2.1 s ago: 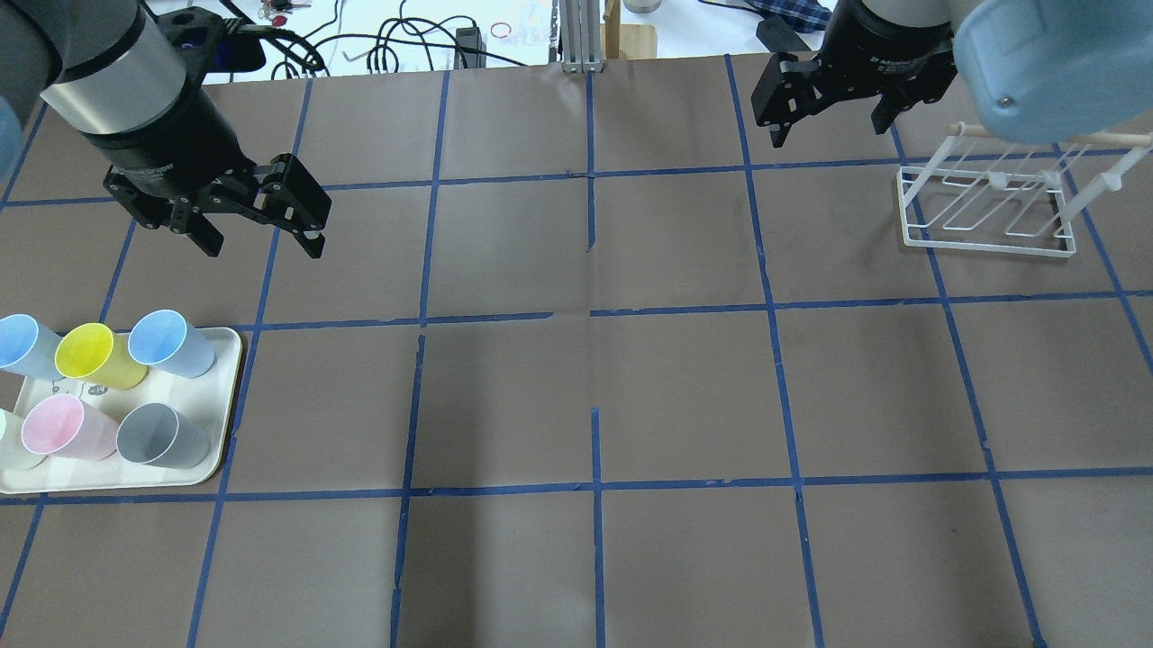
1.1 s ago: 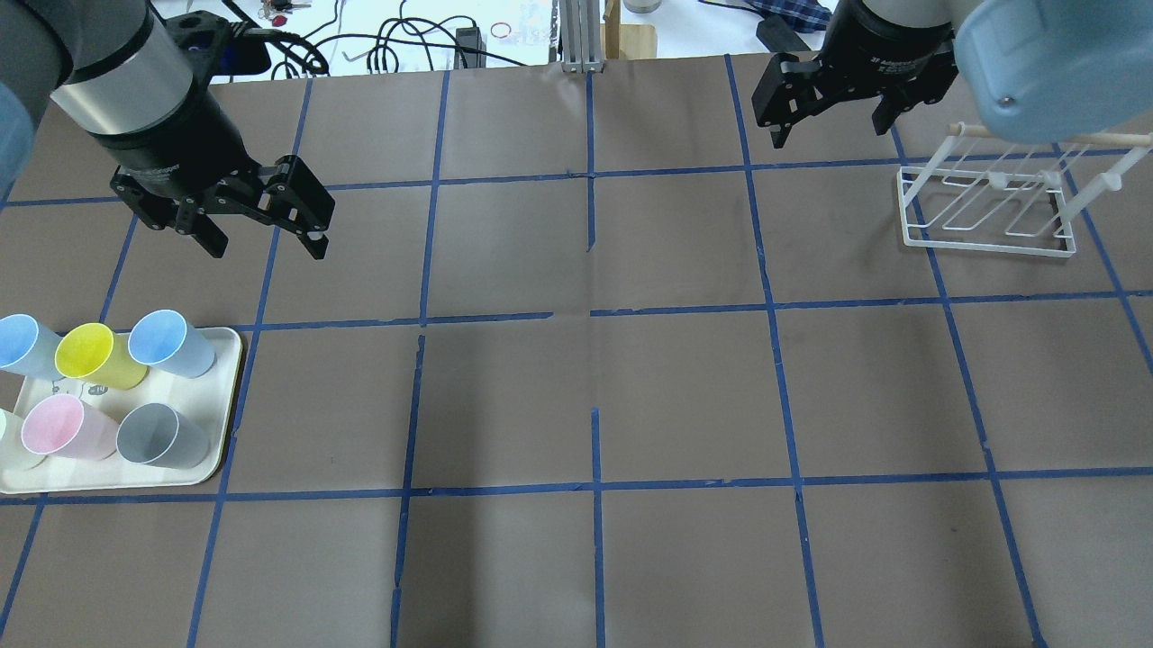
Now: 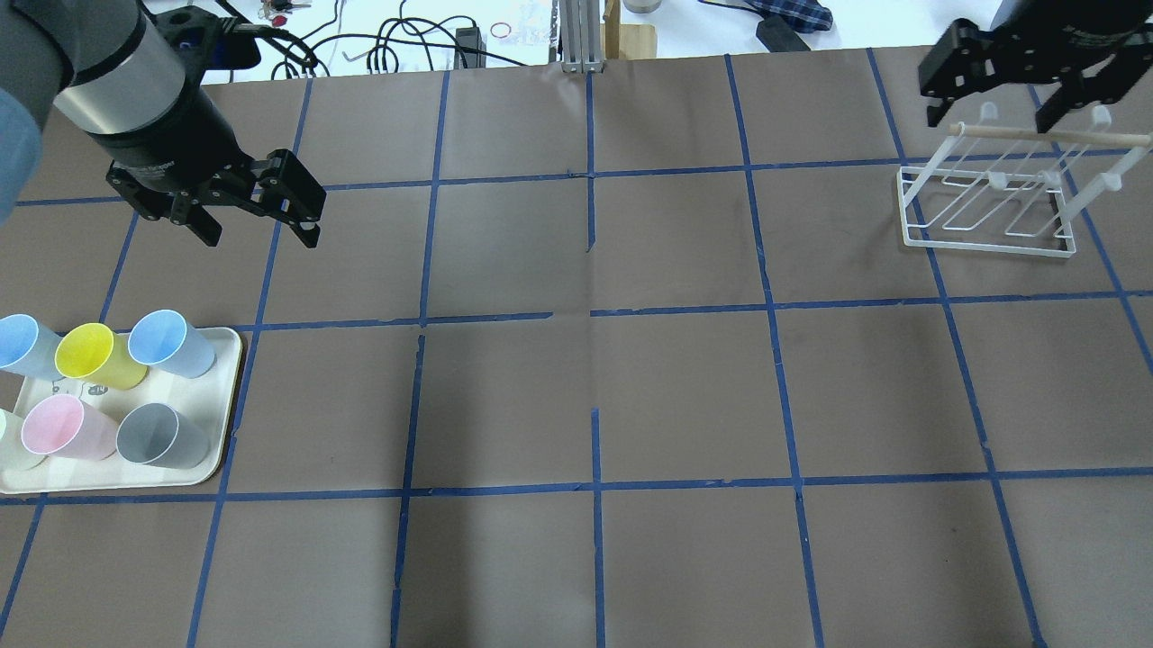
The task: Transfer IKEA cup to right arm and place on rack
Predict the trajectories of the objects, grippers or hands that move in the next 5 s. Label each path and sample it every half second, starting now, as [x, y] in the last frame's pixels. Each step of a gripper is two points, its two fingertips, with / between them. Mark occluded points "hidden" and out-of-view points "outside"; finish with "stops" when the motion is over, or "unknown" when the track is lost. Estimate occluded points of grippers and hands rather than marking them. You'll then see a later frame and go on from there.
light blue plastic cup: [171, 344] [171, 344] [171, 344] [171, 344] [171, 344] [171, 344] [171, 344] [173, 339] [178, 324] [204, 269] [288, 208]
robot's left gripper: [220, 239]/[310, 240] [150, 234]/[234, 239] [77, 249]/[147, 261] [67, 272]/[121, 298] [93, 290]/[137, 319] [110, 306]/[149, 335] [121, 313]/[157, 340] [144, 328]/[158, 339] [157, 316]/[158, 317] [180, 268]/[181, 268] [264, 230]/[265, 228]
robot's right gripper: [935, 119]/[1035, 125] [1052, 137]/outside [1124, 144]/outside [1123, 152]/outside [1079, 137]/[1111, 215] [1020, 118]/[1030, 204] [907, 39]/[907, 133] outside/[823, 79] outside/[771, 73] outside/[692, 85] outside/[661, 84]

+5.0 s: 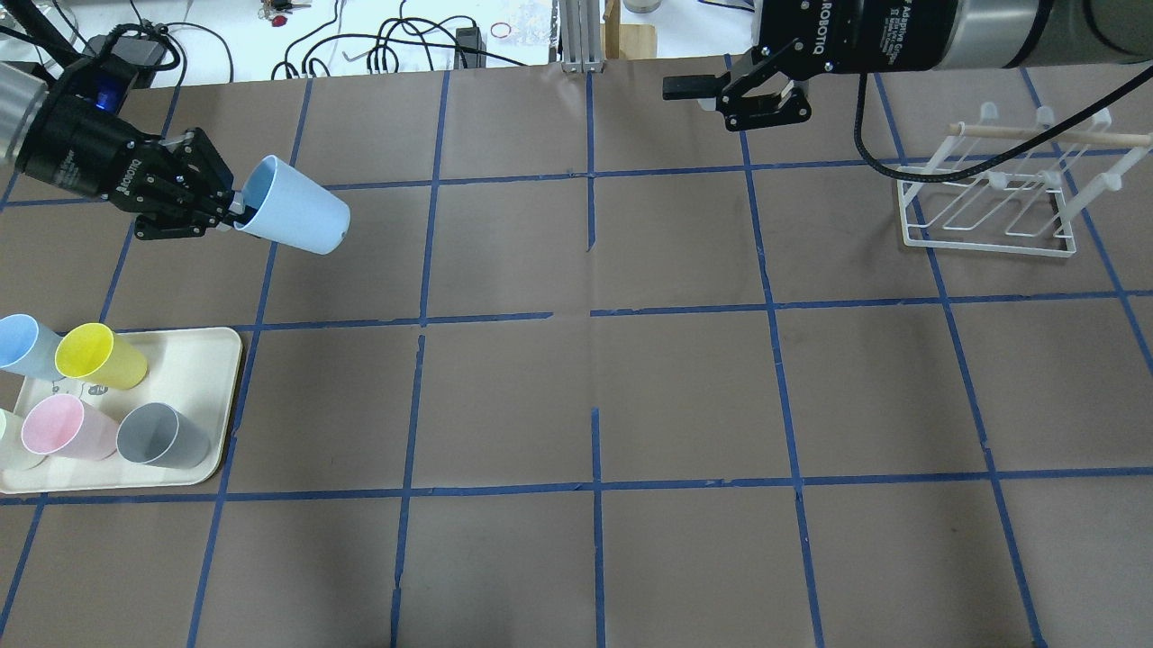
light blue plastic cup: [292, 205] [390, 130] [481, 57] [538, 17] [553, 23] [567, 28] [580, 32] [585, 34] stops
robot's left gripper: [268, 228]/[269, 227] [370, 175]/[370, 172] [470, 105]/[469, 101] [523, 63]/[523, 59] [533, 73]/[533, 70] [561, 73]/[561, 69] [568, 85]/[568, 81] [571, 87]/[571, 84] [571, 87]/[570, 83] [570, 105]/[564, 58] [511, 152]/[494, 25]
robot's right gripper: outside/[660, 84] outside/[650, 90] outside/[649, 96] outside/[649, 95] outside/[635, 92] outside/[625, 84] outside/[625, 79] outside/[624, 77] outside/[615, 62] stops

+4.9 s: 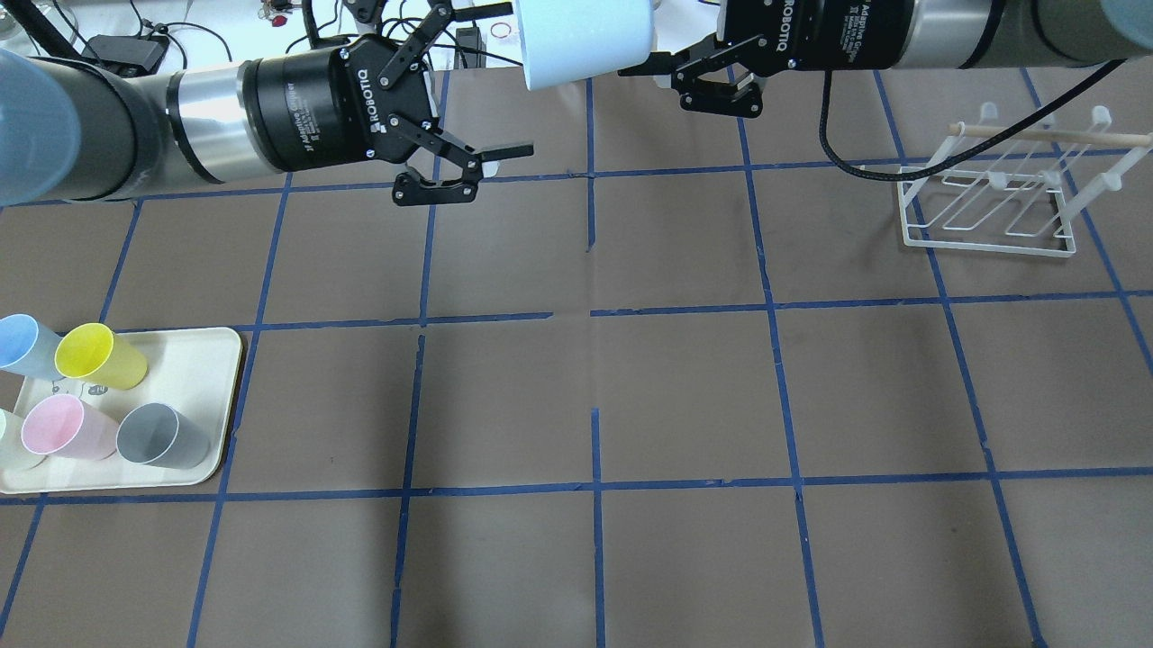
light blue plastic cup: [585, 32] [590, 61] [691, 99] [805, 138] [913, 172] [970, 159] [1001, 155] [994, 165] [988, 174] [985, 180] [982, 187]
robot's left gripper: [537, 137]/[520, 23] [435, 213]/[441, 101] [316, 290]/[375, 228] [225, 283]/[315, 260] [249, 287]/[344, 284] [263, 271]/[352, 266] [246, 266]/[336, 260] stops
robot's right gripper: outside/[616, 60] outside/[625, 78] [653, 121]/[690, 173] [766, 177]/[817, 194] [896, 145]/[956, 140] [978, 128]/[1039, 118] [984, 134]/[1042, 125] [980, 142]/[1036, 132] [970, 154]/[1025, 144] [961, 154]/[1026, 142] [962, 133]/[1043, 118]

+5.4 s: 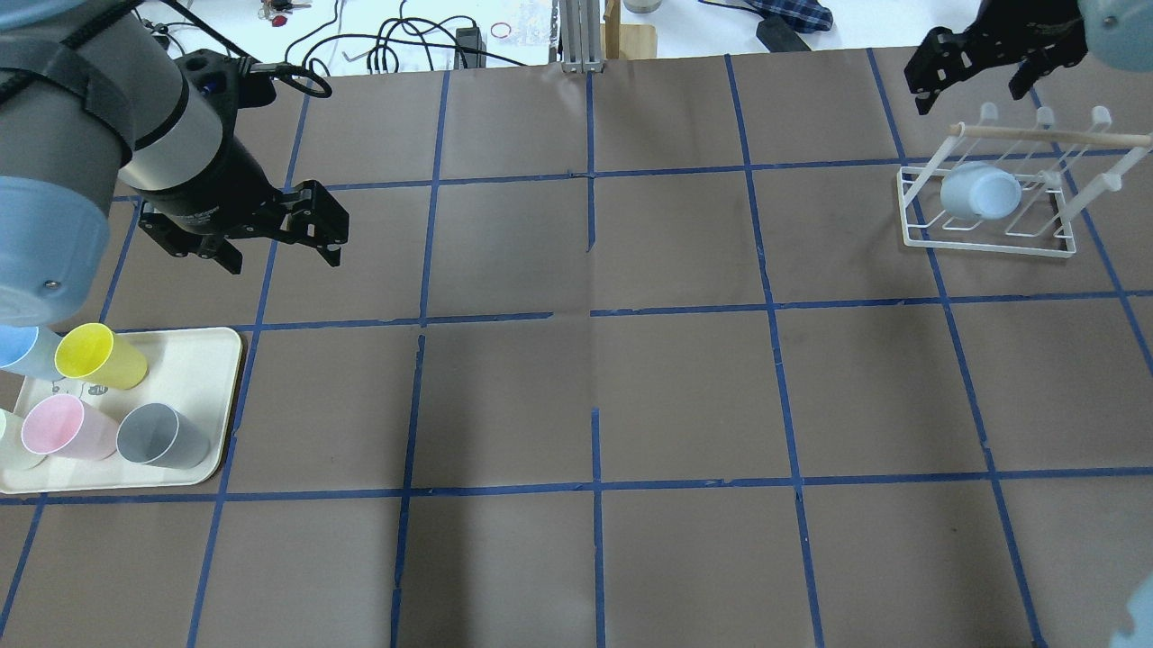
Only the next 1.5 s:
robot's right gripper: [923, 108]/[1010, 94] [813, 125]/[909, 114] [759, 147]/[857, 136] [766, 163]/[866, 154]

